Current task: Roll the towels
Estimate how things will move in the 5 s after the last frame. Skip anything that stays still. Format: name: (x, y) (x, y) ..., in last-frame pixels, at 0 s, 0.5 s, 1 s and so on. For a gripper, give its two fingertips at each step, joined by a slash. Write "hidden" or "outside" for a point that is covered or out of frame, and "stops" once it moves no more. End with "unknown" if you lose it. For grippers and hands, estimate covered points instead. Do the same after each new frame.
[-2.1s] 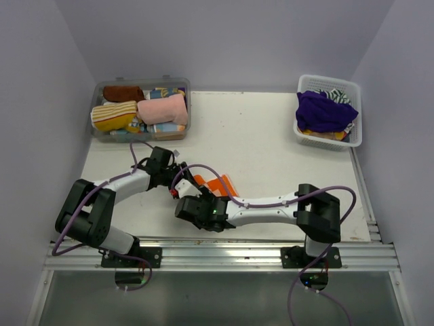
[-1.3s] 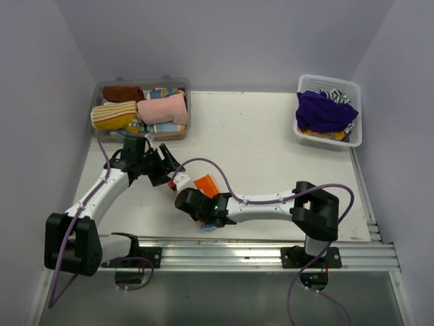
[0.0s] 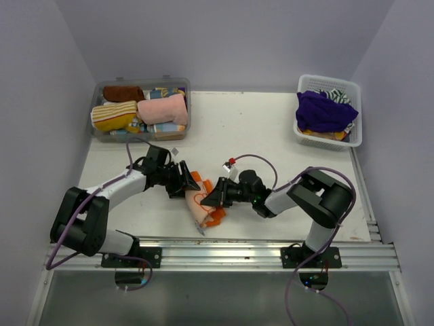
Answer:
robot's right gripper: (201, 204)/(202, 204) (217, 200)/(229, 198) (220, 219)/(232, 215) (220, 218)/(221, 218) (226, 209)/(226, 209) (225, 201)/(235, 196) (194, 208)/(209, 194) (204, 205)/(209, 200) (206, 198)/(211, 195) (203, 198)/(207, 198) (200, 199)/(203, 200)

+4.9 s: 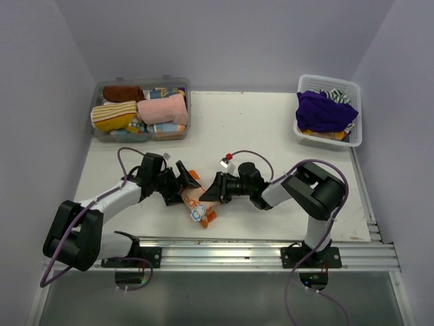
orange and peach printed towel: (199, 199) (199, 199) (201, 200) (201, 200) (176, 137) (139, 91) (123, 78) (119, 87) (121, 94) stops
robot's left gripper: (186, 199)/(200, 187) (190, 202)/(203, 188) (196, 199)/(202, 192) (195, 198)/(201, 191) (166, 128)/(172, 121) (131, 91)/(134, 82) (121, 79)/(122, 71) (116, 93)/(117, 84) (118, 101)/(118, 92) (116, 107)/(117, 92) (112, 110)/(115, 91)
robot's right gripper: (200, 199)/(203, 200) (200, 199)/(203, 201) (201, 197)/(210, 201) (230, 178)/(248, 176) (241, 183)/(261, 181) (240, 185)/(260, 183) (238, 189)/(258, 187) (234, 188)/(253, 186) (233, 188)/(253, 186) (234, 186)/(253, 184) (236, 185)/(255, 184)

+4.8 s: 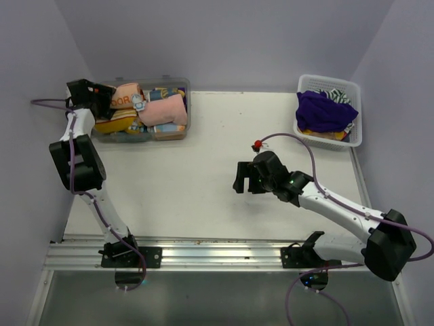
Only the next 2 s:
robot's left gripper: (114, 109)/(117, 91) (108, 109)/(112, 89) (107, 102)/(111, 83) (108, 107)/(114, 87) (103, 101)/(119, 84)
robot's right gripper: (234, 186)/(254, 185) (239, 184)/(259, 184) (240, 185)/(260, 185) (239, 186)/(260, 185) (253, 176)/(277, 176)

